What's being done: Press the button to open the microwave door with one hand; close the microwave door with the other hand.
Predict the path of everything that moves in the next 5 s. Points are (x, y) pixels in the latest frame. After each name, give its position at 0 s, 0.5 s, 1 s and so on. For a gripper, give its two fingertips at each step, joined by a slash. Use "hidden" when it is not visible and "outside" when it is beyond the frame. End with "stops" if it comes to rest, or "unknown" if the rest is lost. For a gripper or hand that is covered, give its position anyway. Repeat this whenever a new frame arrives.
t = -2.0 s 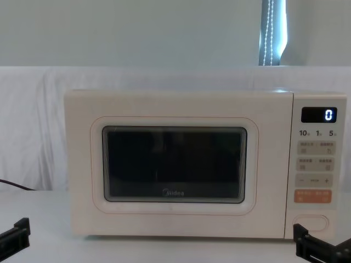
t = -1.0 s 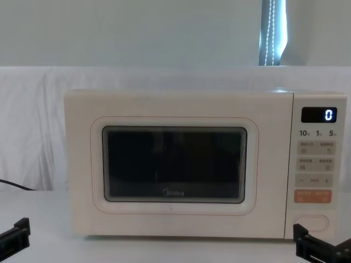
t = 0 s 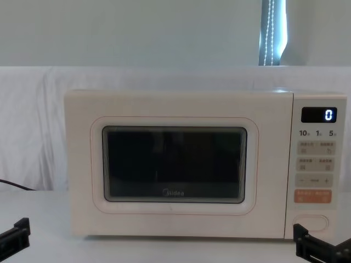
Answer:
right gripper: (298, 232)/(350, 231) (299, 222)/(350, 220) (300, 203)/(348, 197) (304, 200)/(332, 197) (305, 207)/(323, 205) (306, 214)/(314, 213) (305, 217)/(309, 217) (305, 218)/(309, 218) (308, 220)/(311, 220) (312, 222)/(316, 222) (316, 225)/(320, 225)

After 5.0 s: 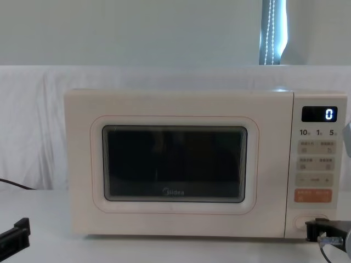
microwave door with dark window: (178, 164) (178, 164) (178, 164) (178, 164) (178, 164) (178, 164) (178, 164) (167, 176) (135, 184) (111, 185) (102, 185)
right gripper: (316, 225)/(320, 225) (313, 223)/(317, 223) (311, 223)/(315, 223) (308, 222)/(312, 222) (307, 222)/(310, 222) (306, 222)/(310, 222) (307, 221)/(311, 221) (308, 221)/(312, 221) (313, 222)/(317, 222) (311, 222)/(315, 222) outside

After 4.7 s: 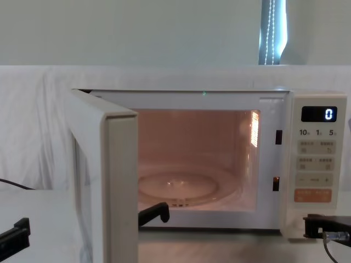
left gripper: (24, 226)/(0, 225) (24, 226)/(0, 225) (24, 226)/(0, 225) (24, 226)/(0, 225) (24, 226)/(0, 225) (25, 225)/(0, 224) (32, 219)/(0, 218) (38, 213)/(0, 213) outside outside outside

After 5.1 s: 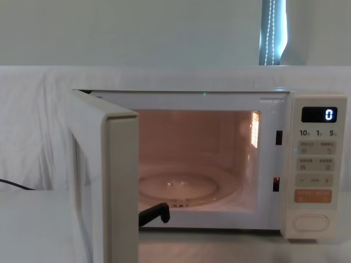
microwave door with dark window: (102, 185) (102, 185) (103, 185) (119, 185) (140, 183) (155, 181) (168, 178) (177, 175) (181, 171) (182, 168) (180, 166)
left gripper: outside outside (64, 157)/(60, 157) (103, 143)/(99, 143) (130, 135)/(126, 135) (150, 130)/(145, 130) (166, 124)/(162, 123) (176, 119)/(172, 119) (175, 117)/(172, 116) (179, 115)/(175, 114) (187, 117)/(183, 117)

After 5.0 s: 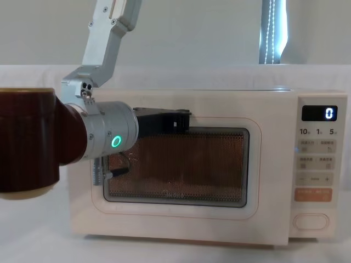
left gripper: (187, 117)/(183, 117) (187, 117)/(183, 117) (187, 117)/(183, 117) (187, 117)/(183, 117) (187, 117)/(183, 116) (187, 116)/(183, 115) (187, 116)/(181, 115) (158, 125)/(131, 122) (103, 165)/(60, 163) (52, 205)/(0, 205) (37, 218)/(0, 217)

